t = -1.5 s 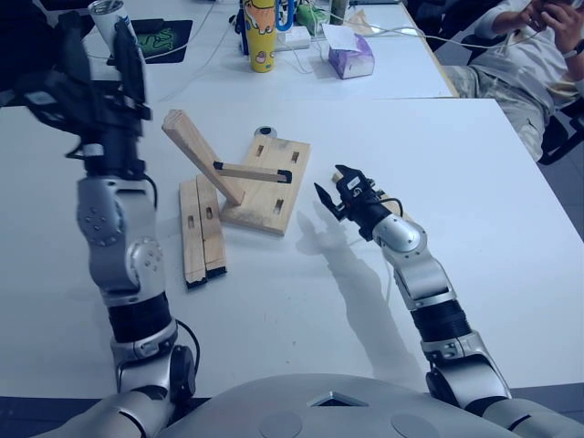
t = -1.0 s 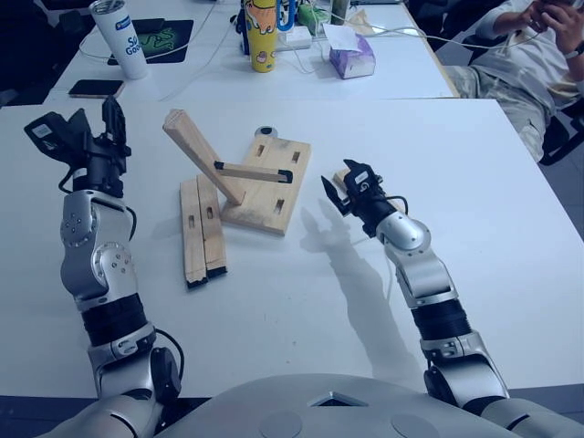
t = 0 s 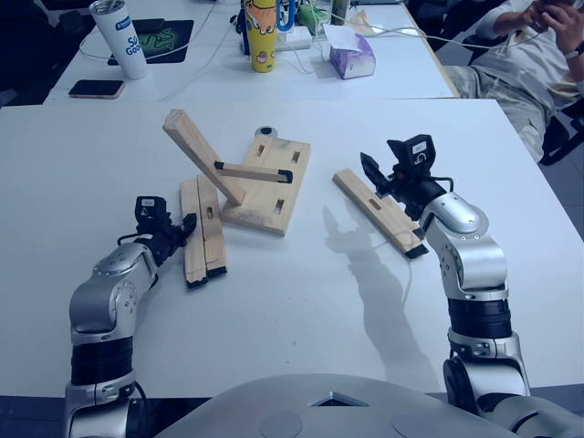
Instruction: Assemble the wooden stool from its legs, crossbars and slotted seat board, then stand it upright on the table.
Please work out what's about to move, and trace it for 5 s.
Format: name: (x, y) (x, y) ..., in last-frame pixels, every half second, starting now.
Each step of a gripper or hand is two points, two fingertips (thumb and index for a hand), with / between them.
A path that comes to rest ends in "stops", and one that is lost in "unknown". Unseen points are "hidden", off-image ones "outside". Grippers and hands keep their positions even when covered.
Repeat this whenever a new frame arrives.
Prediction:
wooden stool leg: (193, 234) (181, 228) (170, 222) (165, 220) (164, 220) (163, 220) (165, 215) (158, 177) (135, 57) (224, 46) (277, 62)
smartphone: (554, 5) (554, 5) (554, 5) (554, 5) (554, 5) (554, 5) (554, 5) (553, 5) (546, 9) (543, 11) (551, 14)
left gripper: (168, 214)/(193, 214) (161, 203)/(187, 203) (155, 192)/(180, 191) (152, 193)/(176, 192) (151, 200)/(175, 199) (151, 209)/(175, 208) (155, 211)/(176, 211) (146, 176)/(170, 175) (113, 52)/(154, 57) (208, 16)/(252, 41) (255, 49)/(291, 82)
right gripper: (360, 152)/(387, 141) (354, 153)/(380, 141) (348, 154)/(374, 141) (346, 154)/(372, 141) (346, 155)/(372, 141) (347, 155)/(372, 141) (347, 155)/(372, 141) (347, 141)/(372, 130) (354, 69)/(378, 71) (336, 0)/(370, 0) (327, 0)/(369, 0)
hand on the left: (539, 5)/(547, 22) (539, 5)/(547, 22) (539, 5)/(547, 22) (539, 5)/(547, 22) (539, 5)/(547, 22) (540, 5)/(547, 21) (541, 7)/(548, 18) (539, 6)/(546, 16) (527, 4)/(535, 13) (523, 6)/(528, 16) (536, 9)/(545, 3)
hand on the right: (544, 14)/(547, 5) (543, 14)/(546, 5) (542, 15)/(546, 5) (542, 16)/(545, 6) (541, 16)/(545, 6) (542, 15)/(545, 6) (548, 14)/(552, 5) (546, 17)/(550, 7) (537, 34)/(545, 21) (539, 36)/(544, 16) (550, 26)/(554, 11)

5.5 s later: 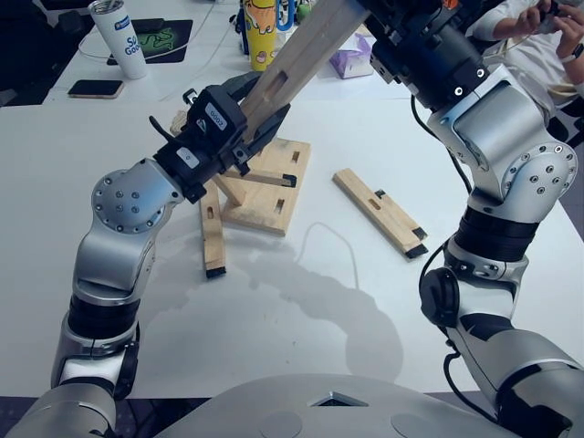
slotted wooden seat board: (267, 184) (267, 184) (267, 184) (267, 184) (267, 184) (267, 184) (267, 184) (270, 184) (270, 184) (272, 184) (282, 178)
wooden stool leg: (209, 158) (209, 158) (209, 158) (209, 158) (209, 158) (209, 158) (209, 158) (211, 158) (211, 158) (217, 157) (229, 150)
short wooden crossbar with black ends: (258, 175) (258, 175) (258, 175) (258, 175) (258, 175) (258, 175) (258, 175) (260, 175) (260, 175) (264, 175) (275, 165)
wooden stool leg: (282, 79) (288, 76) (294, 73) (296, 77) (305, 69) (355, 48) (390, 61) (404, 68) (401, 69) (396, 75) (396, 91)
smartphone: (552, 15) (553, 14) (553, 14) (552, 12) (558, 5) (565, 2) stops
left gripper: (262, 72)/(290, 104) (267, 71)/(296, 102) (272, 69)/(301, 99) (275, 74)/(303, 105) (275, 77)/(301, 110) (222, 15)/(272, 51) (134, 20)/(166, 26) (170, 100)/(188, 94) (176, 123)/(208, 120) (189, 122)/(223, 116) (201, 112)/(229, 106)
right gripper: (335, 0)/(374, 0) (322, 0)/(357, 0) (308, 0)/(340, 0) (314, 0)/(337, 0) (327, 0)/(347, 0) (381, 0)/(401, 0) (412, 14)/(431, 10) (424, 23)/(443, 16) (422, 24)/(441, 17) (414, 29)/(434, 23) (414, 48)/(434, 42)
hand on the left: (537, 10)/(547, 3) (537, 10)/(547, 2) (537, 9)/(547, 2) (537, 8)/(547, 2) (540, 8)/(549, 18) (551, 3)/(562, 8) stops

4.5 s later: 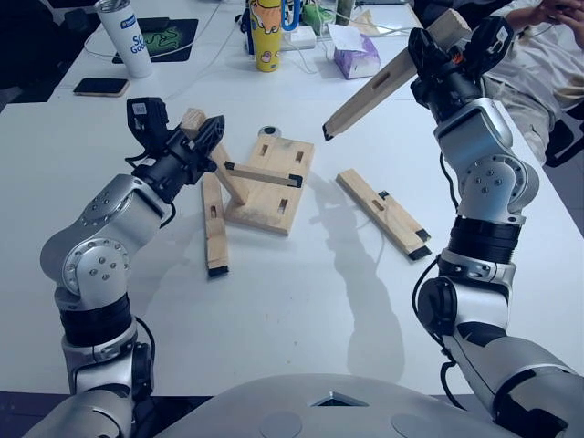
slotted wooden seat board: (272, 184) (282, 178) (291, 172) (300, 166) (306, 161) (309, 159) (310, 160) (311, 160) (312, 161) (310, 160) (307, 159)
wooden stool leg: (217, 157) (229, 150) (240, 144) (251, 138) (258, 133) (263, 131) (265, 131) (271, 133) (273, 133) (271, 131) (269, 130)
short wooden crossbar with black ends: (264, 175) (275, 165) (286, 155) (296, 146) (302, 139) (306, 137) (308, 138) (313, 140) (315, 141) (313, 140) (311, 137)
wooden stool leg: (396, 75) (396, 91) (395, 108) (397, 121) (405, 118) (400, 122) (387, 131) (381, 135) (379, 135) (373, 133) (365, 129)
left gripper: (189, 122)/(223, 116) (201, 112)/(229, 106) (212, 101)/(236, 97) (223, 92)/(243, 88) (231, 88)/(249, 83) (237, 85)/(255, 81) (242, 85)/(259, 80) (249, 85)/(266, 82) (252, 85)/(270, 82) (250, 84)/(269, 81) (248, 82)/(266, 79)
right gripper: (414, 29)/(434, 23) (414, 48)/(434, 42) (414, 67)/(434, 61) (417, 82)/(436, 76) (429, 81)/(447, 77) (425, 87)/(442, 82) (410, 97)/(428, 91) (402, 100)/(421, 95) (397, 101)/(417, 95) (388, 98)/(409, 93) (377, 93)/(399, 90)

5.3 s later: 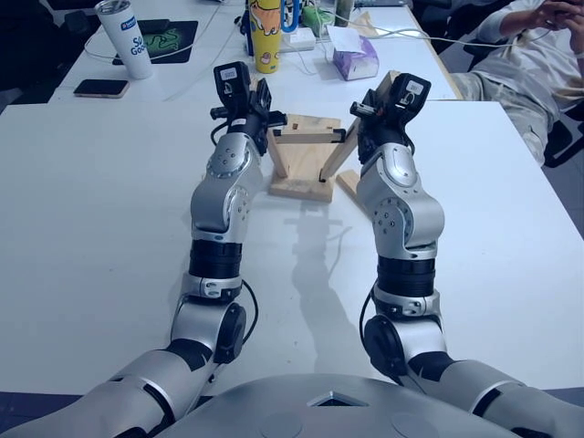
slotted wooden seat board: (306, 158) (308, 155) (307, 154) (306, 154) (306, 153) (306, 153) (306, 153) (307, 154) (319, 159) stops
wooden stool leg: (267, 129) (261, 129) (263, 128) (264, 128) (266, 128) (271, 128) (275, 128) (279, 128) (292, 132) stops
short wooden crossbar with black ends: (309, 136) (305, 133) (305, 131) (305, 129) (306, 128) (310, 130) (313, 132) (317, 134) (328, 139) stops
wooden stool leg: (360, 127) (357, 118) (353, 117) (350, 116) (348, 116) (353, 119) (358, 122) (364, 125) (377, 130) stops
left gripper: (246, 81)/(265, 78) (235, 83)/(255, 78) (237, 83)/(256, 79) (239, 83)/(258, 80) (242, 83)/(261, 80) (250, 81)/(269, 79) (258, 80)/(277, 78) (266, 78)/(284, 77) (278, 81)/(298, 80) (280, 82)/(299, 81) (264, 46)/(296, 45)
right gripper: (370, 89)/(392, 88) (363, 79)/(386, 78) (358, 78)/(381, 77) (353, 77)/(376, 76) (348, 79)/(372, 77) (346, 90)/(374, 88) (344, 101)/(375, 100) (339, 109)/(379, 109) (356, 91)/(400, 93) (386, 60)/(427, 66) (423, 30)/(455, 33)

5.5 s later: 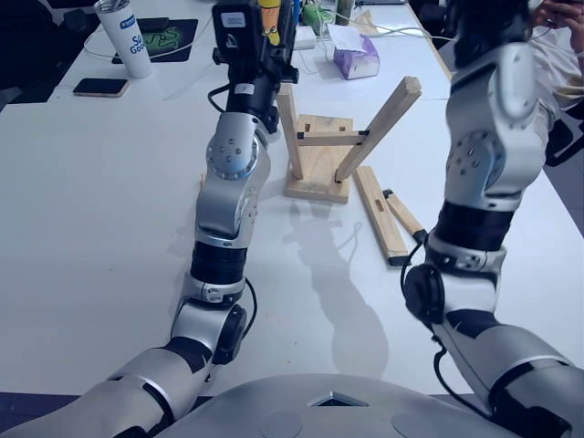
slotted wooden seat board: (320, 159) (319, 158) (339, 156) (339, 156) (339, 156) (339, 156) (339, 156) (339, 156) (323, 169) (302, 186) (304, 187)
wooden stool leg: (291, 131) (286, 130) (299, 111) (299, 111) (299, 111) (299, 111) (299, 111) (299, 111) (288, 107) (272, 100) (270, 100)
short wooden crossbar with black ends: (332, 138) (328, 143) (334, 133) (334, 133) (334, 133) (334, 133) (334, 133) (334, 133) (304, 132) (264, 131) (263, 131)
wooden stool leg: (378, 130) (380, 132) (375, 138) (375, 138) (375, 138) (375, 138) (375, 138) (375, 138) (322, 143) (251, 149) (248, 149)
wooden stool leg: (381, 215) (381, 215) (378, 216) (378, 216) (378, 216) (378, 216) (378, 216) (378, 216) (380, 223) (382, 232) (382, 232)
short wooden crossbar with black ends: (405, 216) (405, 216) (409, 216) (409, 216) (409, 216) (409, 216) (409, 216) (409, 216) (417, 218) (429, 221) (427, 221)
smartphone: (562, 5) (562, 5) (562, 5) (562, 5) (562, 5) (562, 5) (562, 5) (562, 5) (564, 5) (563, 5) (533, 7)
left gripper: (245, 0)/(292, 0) (235, 0)/(271, 0) (235, 0)/(269, 0) (235, 0)/(267, 0) (239, 2)/(262, 0) (239, 2)/(261, 0) (240, 5)/(261, 1) (244, 8)/(263, 5) (228, 10)/(252, 5) (205, 9)/(239, 2) (227, 25)/(264, 31)
right gripper: (461, 0)/(484, 0) (386, 29)/(401, 30) (411, 0)/(423, 0) (452, 0)/(465, 0) (378, 26)/(391, 26) (446, 6)/(459, 7) (452, 23)/(464, 23) (411, 88)/(419, 85) (354, 133)/(360, 129) (310, 148)/(316, 144) (373, 146)/(380, 141)
hand on the left: (550, 5)/(560, 16) (548, 5)/(558, 16) (549, 5)/(559, 16) (549, 5)/(559, 16) (549, 5)/(559, 16) (550, 5)/(560, 16) (551, 5)/(560, 16) (550, 5)/(560, 16) (549, 4)/(560, 15) (544, 4)/(556, 15) (514, 4)/(519, 16)
hand on the right: (556, 16)/(558, 5) (554, 16)/(557, 5) (556, 16)/(558, 5) (556, 16)/(558, 5) (556, 16)/(558, 5) (556, 16)/(558, 5) (556, 16)/(559, 5) (556, 16)/(559, 5) (557, 20)/(557, 7) (554, 25)/(552, 10) (536, 28)/(534, 21)

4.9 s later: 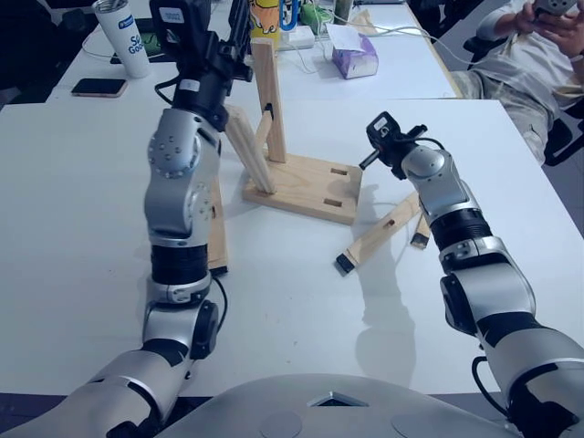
wooden stool leg: (270, 100) (270, 100) (270, 100) (271, 99) (278, 91) (286, 89) (286, 89) (300, 92) (318, 96) stops
short wooden crossbar with black ends: (263, 131) (263, 131) (263, 131) (263, 129) (266, 119) (271, 115) (269, 114) (276, 112) (285, 109) stops
wooden stool leg: (248, 149) (246, 148) (246, 148) (246, 145) (243, 132) (245, 127) (242, 126) (243, 117) (247, 106) stops
smartphone: (553, 6) (458, 9) (390, 11) stops
left gripper: (203, 0)/(245, 0) (297, 121)/(316, 144) (279, 214)/(289, 228) (270, 212)/(275, 216) (255, 185)/(261, 190) (258, 181)/(265, 185) (257, 181)/(263, 185) (255, 180)/(261, 185) (254, 179)/(259, 184) (247, 174)/(253, 177) (239, 167)/(246, 168)
right gripper: (372, 140)/(379, 135) (375, 162)/(382, 158) (365, 154)/(372, 150) (350, 172)/(355, 168) (337, 184)/(340, 180) (351, 112)/(357, 108) (361, 172)/(365, 166) (349, 186)/(352, 182) (330, 190)/(334, 186) (356, 199)/(360, 195) (393, 209)/(398, 205)
hand on the left: (529, 5)/(538, 17) (458, 4)/(449, 12) (438, 20)/(427, 29) (544, 64)/(538, 78) (533, 53)/(529, 61) (524, 49)/(522, 58) (548, 63)/(543, 76) (551, 68)/(546, 82) (549, 70)/(545, 85) stops
hand on the right: (537, 29)/(539, 16) (530, 37)/(516, 49) (524, 88)/(516, 101) (534, 86)/(528, 99) outside (559, 78)/(554, 90) (553, 73)/(545, 85) (551, 73)/(543, 86) stops

